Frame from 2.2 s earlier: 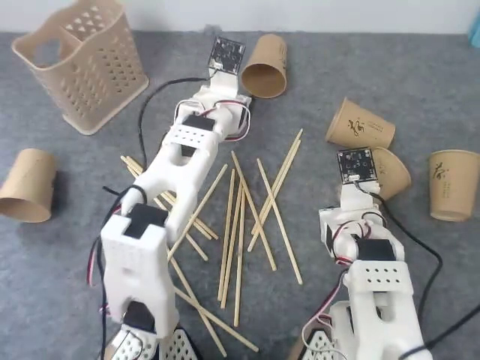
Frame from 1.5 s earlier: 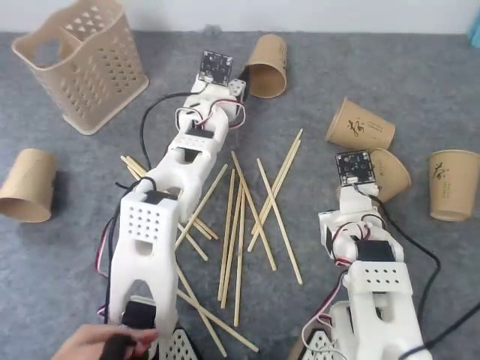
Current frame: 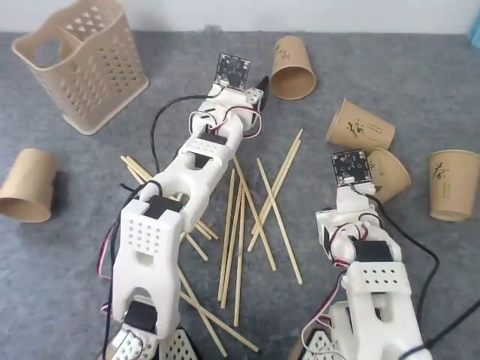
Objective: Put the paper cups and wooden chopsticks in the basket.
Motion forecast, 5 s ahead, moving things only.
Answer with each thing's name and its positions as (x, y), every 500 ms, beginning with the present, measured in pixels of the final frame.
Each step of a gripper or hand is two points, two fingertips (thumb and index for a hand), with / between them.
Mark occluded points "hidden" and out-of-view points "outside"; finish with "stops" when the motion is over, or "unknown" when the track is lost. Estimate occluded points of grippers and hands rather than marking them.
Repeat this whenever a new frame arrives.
brown paper cup: (292, 68) (292, 68) (292, 68) (294, 66) (295, 66) (284, 64) (265, 78) (244, 95) (223, 112) (199, 152) (169, 180)
left gripper: (239, 76)/(267, 76) (258, 85)/(285, 89) (253, 70)/(279, 74) (255, 68)/(279, 72) (257, 67)/(281, 71) (259, 67)/(268, 69) (244, 76)/(249, 78) (225, 87)/(230, 88) (205, 97)/(211, 99) (179, 138)/(184, 139) (145, 171)/(151, 172)
hand on the left: outside outside (167, 358)/(177, 346) (178, 358)/(187, 344) (204, 356)/(215, 333) (193, 358)/(206, 344) outside outside outside outside outside

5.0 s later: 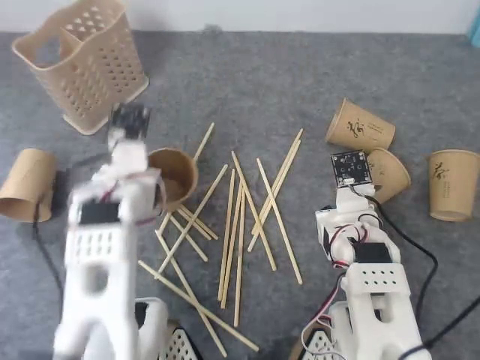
brown paper cup: (169, 180) (146, 203) (131, 229) stops
beige plastic basket: (86, 67) (86, 67) (86, 67) (86, 67) (86, 67) (87, 67) (89, 64) (102, 57) (101, 56) (96, 57) (97, 51)
wooden chopstick: (186, 179) (170, 175) (157, 172) (156, 170) stops
left gripper: (145, 171)/(151, 172) (123, 190)/(137, 189) (109, 209)/(135, 204) (96, 134)/(125, 126) (84, 58)/(115, 47) (86, 35)/(118, 19) (95, 28)/(129, 10) (116, 45)/(151, 35) (101, 43)/(133, 30) (78, 36)/(105, 16) (61, 34)/(89, 19)

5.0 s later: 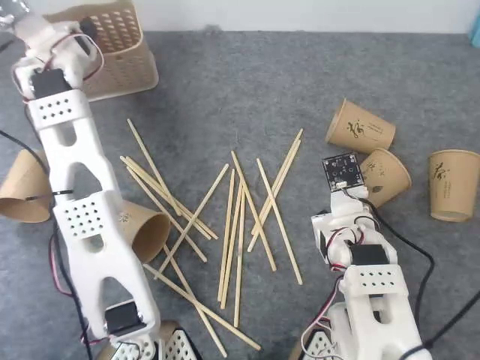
beige plastic basket: (97, 51) (97, 48) (97, 47) (97, 47) (97, 47) (99, 52) (120, 62) (171, 77) (183, 91) (187, 94) (207, 96)
left gripper: (61, 34)/(89, 19) (30, 31)/(56, 11) (14, 33)/(38, 13) (12, 39)/(36, 18) (22, 39)/(48, 18) (35, 47)/(50, 36) (65, 53)/(71, 50) (120, 54)/(126, 52) (133, 62)/(139, 60) (133, 70)/(139, 67) (153, 73)/(159, 70)

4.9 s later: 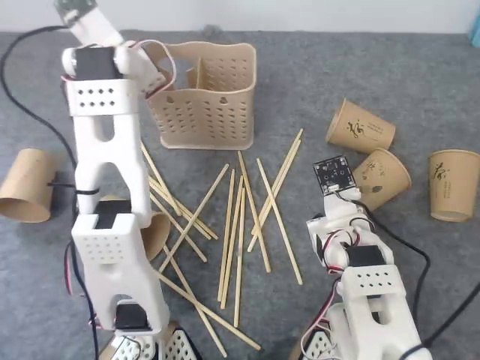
beige plastic basket: (201, 95) (227, 97) stops
brown paper cup: (373, 183) (373, 183) (373, 183) (373, 183) (373, 183) (372, 183) (371, 183) (364, 187) (345, 201) (324, 219) (320, 223)
left gripper: (147, 72)/(153, 69) (172, 74)/(182, 69) (167, 69)/(204, 49) (116, 87)/(157, 61) (69, 156)/(106, 126) (85, 173)/(118, 145) (97, 187)/(128, 160) (99, 187)/(122, 166) (101, 186)/(113, 175) stops
right gripper: (337, 211)/(321, 214) (337, 211)/(321, 214) (337, 211)/(321, 214) (337, 211)/(321, 214) (337, 211)/(321, 214) (377, 194)/(358, 193) (412, 178)/(391, 174) (408, 175)/(392, 169) (379, 189)/(372, 185) (353, 210)/(346, 210) (350, 217)/(344, 217)

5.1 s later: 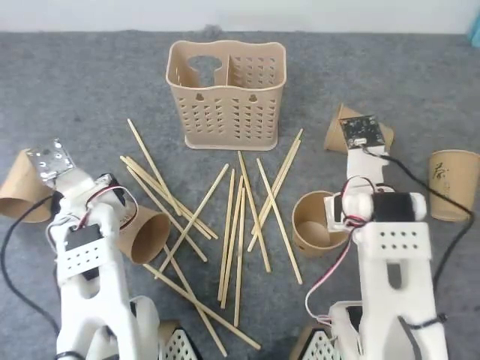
brown paper cup: (320, 223) (329, 194) (324, 97) (283, 39) (263, 49) (254, 70) (252, 74) stops
brown paper cup: (29, 186) (29, 186) (29, 186) (29, 186) (29, 186) (29, 186) (29, 186) (29, 186) (29, 186) (23, 184) (14, 183)
left gripper: (101, 186)/(113, 175) (101, 186)/(113, 175) (101, 186)/(113, 175) (101, 186)/(113, 175) (101, 186)/(113, 175) (101, 186)/(113, 175) (101, 186)/(113, 175) (75, 191)/(91, 177) (24, 207)/(45, 188) (4, 209)/(21, 196) (5, 184)/(15, 178)
right gripper: (351, 218)/(344, 218) (359, 187)/(353, 187) (360, 98)/(354, 96) (322, 45)/(315, 44) (297, 47)/(290, 47) (287, 60)/(277, 60) (344, 102)/(330, 101) (374, 164)/(360, 163) (351, 218)/(341, 218) (350, 225)/(340, 225) (351, 226)/(341, 226)

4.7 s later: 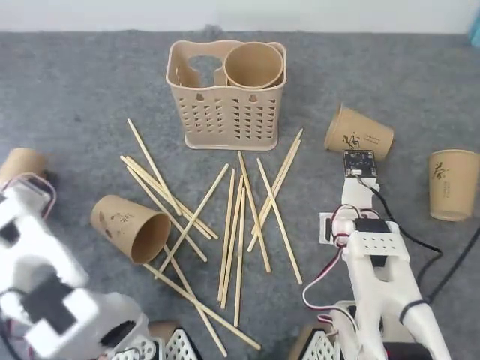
brown paper cup: (18, 183) (11, 183) (35, 162) (145, 67) (237, 39) (236, 47) (241, 54) (247, 61) (253, 67) stops
left gripper: (1, 200)/(17, 189) (7, 174)/(13, 170) (11, 138)/(17, 135) (125, 57)/(132, 56) (223, 31)/(230, 32) (235, 45)/(241, 47) (236, 52)/(245, 54) (171, 71)/(197, 70) (105, 90)/(150, 85) (129, 171)/(144, 185) (144, 220)/(143, 240)

